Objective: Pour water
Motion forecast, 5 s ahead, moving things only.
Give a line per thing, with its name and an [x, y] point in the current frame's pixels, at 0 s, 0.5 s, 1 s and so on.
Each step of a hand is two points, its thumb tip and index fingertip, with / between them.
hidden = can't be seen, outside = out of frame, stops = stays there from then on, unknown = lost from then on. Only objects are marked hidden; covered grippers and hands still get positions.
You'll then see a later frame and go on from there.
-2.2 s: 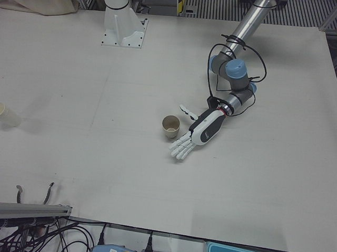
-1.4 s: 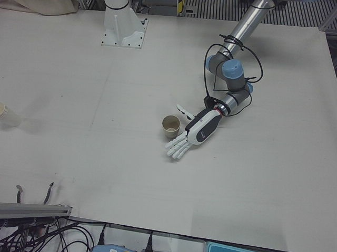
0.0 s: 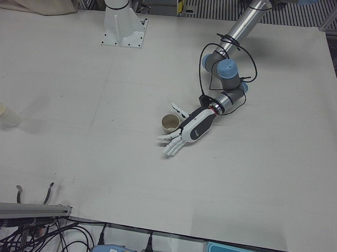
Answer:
beige cup: [171, 125] [171, 124] [175, 120] [179, 116] [179, 112] [178, 108] [176, 104] stops
right robot hand: [172, 104]/[158, 138] [169, 108]/[161, 130] [171, 106]/[166, 126] [173, 105]/[170, 121] [173, 102]/[170, 117] [171, 97]/[168, 113] [169, 92]/[166, 109] stops

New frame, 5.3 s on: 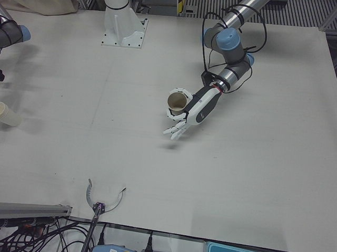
beige cup: [177, 104] [178, 104] [179, 105] [179, 106] [179, 106] [180, 106] [180, 105] [180, 105] [179, 104] [177, 103] [168, 100]
stack of white paper cups: [7, 115] [7, 115] [7, 115] [7, 115] [7, 115] [7, 115] [8, 114] [8, 113] [6, 112] [3, 111] [1, 110]
right robot hand: [170, 92]/[167, 109] [170, 93]/[168, 110] [171, 93]/[169, 111] [172, 94]/[170, 111] [172, 94]/[170, 111] [173, 94]/[170, 111] [173, 94]/[171, 111] [173, 94]/[171, 110] [172, 93]/[169, 110] [170, 91]/[167, 108] [161, 88]/[158, 105]
left robot hand: outside outside outside [15, 101]/[0, 126] [14, 102]/[0, 126] [13, 103]/[0, 126] [13, 103]/[2, 124] [15, 103]/[4, 122] [13, 104]/[4, 119] [9, 104]/[2, 118] [5, 105]/[0, 117]

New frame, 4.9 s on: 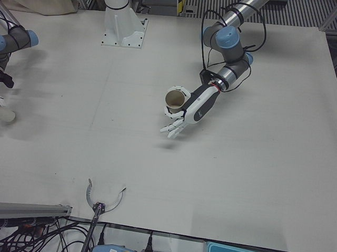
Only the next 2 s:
beige cup: [175, 102] [146, 94] [117, 80] [88, 67] [69, 58]
right robot hand: [168, 90]/[165, 107] [141, 82]/[135, 99] [113, 68]/[105, 86] [85, 55]/[75, 74] [67, 47]/[56, 66]

